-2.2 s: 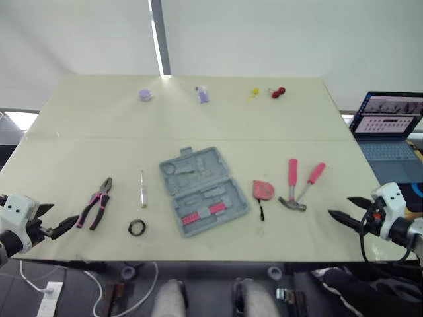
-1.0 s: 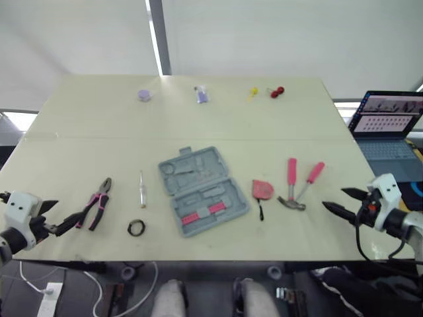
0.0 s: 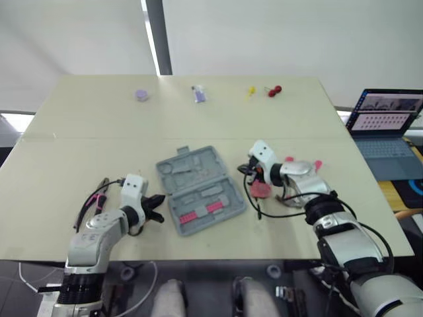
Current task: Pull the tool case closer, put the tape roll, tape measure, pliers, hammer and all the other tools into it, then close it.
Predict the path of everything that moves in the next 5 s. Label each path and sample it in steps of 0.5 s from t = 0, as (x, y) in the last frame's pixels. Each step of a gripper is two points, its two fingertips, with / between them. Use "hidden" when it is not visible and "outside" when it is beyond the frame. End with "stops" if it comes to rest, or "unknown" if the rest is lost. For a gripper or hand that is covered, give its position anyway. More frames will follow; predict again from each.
grey tool case: (202, 192) (201, 192) (200, 192) (202, 201) (204, 210) (206, 216) (206, 220) (206, 225) (207, 229) stops
left gripper: (166, 195)/(164, 221) (169, 195)/(166, 221) (172, 195)/(168, 221) (172, 201)/(164, 229) (172, 207)/(159, 236) (172, 213)/(158, 243) (170, 218)/(155, 248) (170, 223)/(153, 252) (170, 227)/(152, 258) (170, 227)/(152, 258) (143, 217)/(138, 238)
right gripper: (239, 166)/(237, 169) (235, 171)/(232, 173) (230, 175)/(227, 177) (232, 188)/(229, 189) (234, 200)/(231, 201) (237, 208)/(234, 209) (239, 213)/(236, 215) (239, 217)/(237, 219) (240, 221)/(237, 222) (240, 222)/(237, 223) (267, 212)/(262, 216)

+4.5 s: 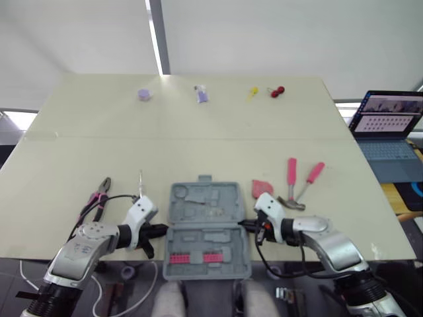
left gripper: (170, 227)/(152, 258) (143, 217)/(138, 238) (116, 207)/(124, 218) (53, 217)/(76, 221) (54, 219)/(79, 229) (97, 218)/(115, 236) (129, 227)/(141, 245) (130, 230)/(135, 240) (134, 227)/(138, 237) (137, 226)/(141, 235) (138, 227)/(143, 236)
right gripper: (240, 222)/(237, 223) (267, 212)/(262, 216) (295, 202)/(287, 209) (333, 195)/(318, 205) (330, 185)/(315, 200) (284, 182)/(276, 205) (232, 186)/(231, 219) (232, 188)/(231, 221) (232, 190)/(231, 224) stops

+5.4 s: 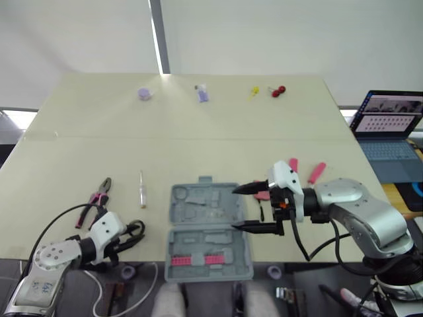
black tape roll: (136, 228) (138, 225) (147, 211) (173, 184) (180, 188) (180, 191) stops
left gripper: (141, 226)/(145, 234) (143, 227)/(145, 229) (152, 213)/(154, 215) (178, 184)/(180, 187) (185, 186)/(185, 189) (185, 190)/(186, 194) (186, 188)/(186, 192) (185, 188)/(186, 193) (184, 188)/(185, 194) (182, 182)/(186, 191) (183, 183)/(186, 190)
right gripper: (231, 192)/(231, 226) (231, 190)/(231, 224) (234, 180)/(231, 213) (243, 171)/(234, 199) (246, 170)/(233, 196) stops

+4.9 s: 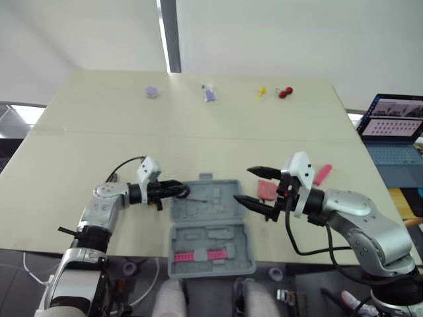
left gripper: (183, 183)/(186, 190) (184, 184)/(188, 190) (188, 186)/(189, 195) (184, 185)/(187, 192) (129, 177)/(144, 186) (37, 194)/(65, 196) (13, 206)/(45, 202) (98, 187)/(122, 197) (189, 185)/(200, 211) (209, 194)/(217, 224) (211, 192)/(220, 223)
right gripper: (247, 170)/(233, 196) (247, 169)/(233, 195) (247, 169)/(233, 195) (253, 169)/(239, 193) (302, 173)/(284, 189) (346, 178)/(323, 186) (355, 180)/(330, 185) (317, 181)/(294, 189) (274, 195)/(256, 203) (270, 205)/(259, 209) (267, 207)/(260, 208)

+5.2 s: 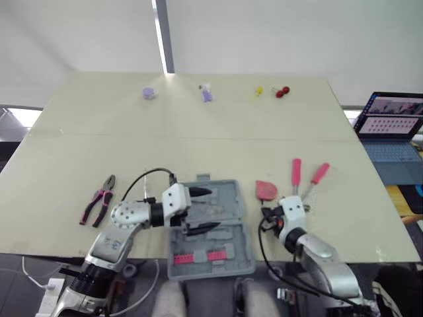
pink tape measure: (266, 191) (269, 205) (272, 216) (273, 217) (273, 218) (274, 218) (274, 218) (274, 215) (259, 203) (243, 190) (235, 186)
left gripper: (212, 192)/(221, 223) (214, 199)/(219, 231) (215, 205)/(218, 238) (215, 206)/(219, 239) (216, 206)/(221, 239) (216, 206)/(222, 238) (216, 203)/(223, 236) (216, 203)/(223, 236) (205, 196)/(214, 227) (193, 190)/(205, 218) (188, 187)/(201, 213)
right gripper: (265, 208)/(261, 207) (270, 224)/(266, 224) (274, 234)/(270, 236) (273, 222)/(272, 234) (273, 209)/(274, 231) (272, 203)/(275, 230) (270, 205)/(275, 231) (272, 205)/(274, 228) (255, 194)/(258, 214) (238, 183)/(242, 200) (230, 179)/(235, 195)

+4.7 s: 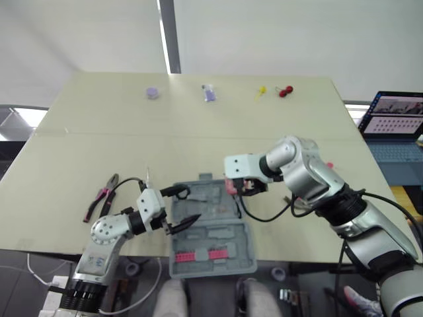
pink tape measure: (237, 185) (234, 186) (232, 187) (230, 188) (229, 189) (227, 189) (226, 190) (226, 190) (226, 190) (227, 191) (227, 194)
right gripper: (231, 178)/(235, 194) (230, 179)/(234, 195) (228, 180)/(233, 196) (226, 180)/(231, 197) (225, 181)/(230, 198) (223, 181)/(228, 199) (222, 180)/(226, 197) (222, 179)/(224, 194) (222, 179)/(222, 193) (223, 183)/(222, 196) (224, 186)/(221, 197)

